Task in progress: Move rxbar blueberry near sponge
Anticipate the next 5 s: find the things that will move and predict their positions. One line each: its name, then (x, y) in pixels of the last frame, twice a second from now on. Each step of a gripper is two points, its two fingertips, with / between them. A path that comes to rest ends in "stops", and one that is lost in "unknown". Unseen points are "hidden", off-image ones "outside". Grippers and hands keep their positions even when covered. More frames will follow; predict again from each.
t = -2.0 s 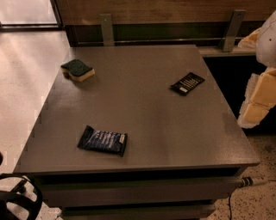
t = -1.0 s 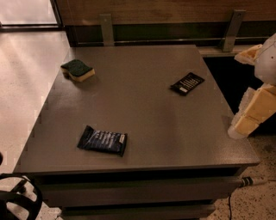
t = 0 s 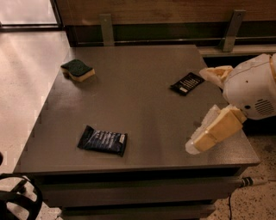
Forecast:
robot gripper: (189, 150)/(201, 73) (184, 152)/(196, 76) (168, 159)/(181, 88) (153, 168)/(168, 99) (142, 171)/(157, 104) (131, 173)/(145, 106) (119, 174)/(134, 107) (109, 176)/(125, 109) (102, 176)/(118, 111) (97, 172)/(113, 115) (95, 161)/(108, 121)

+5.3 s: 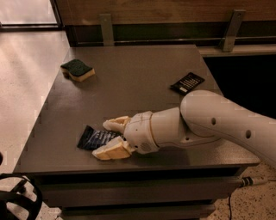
blue rxbar blueberry bar: (103, 141) (103, 139) (103, 137) (106, 129) (114, 106) (123, 84) (128, 61) (122, 52) (115, 54) (107, 61) (106, 71)
robot gripper: (94, 153)/(104, 125) (94, 150)/(103, 125) (95, 146)/(102, 125) (98, 135)/(104, 118) (107, 112)/(113, 96) (115, 89)/(122, 74) (120, 65)/(128, 53) (114, 55)/(122, 44) (107, 56)/(115, 46) (100, 63)/(107, 54) (99, 72)/(107, 63)

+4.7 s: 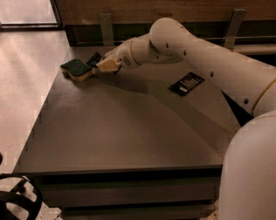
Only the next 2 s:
blue rxbar blueberry bar: (104, 63) (106, 72) stops
robot gripper: (97, 65)/(105, 56) (100, 73)/(107, 65) stops

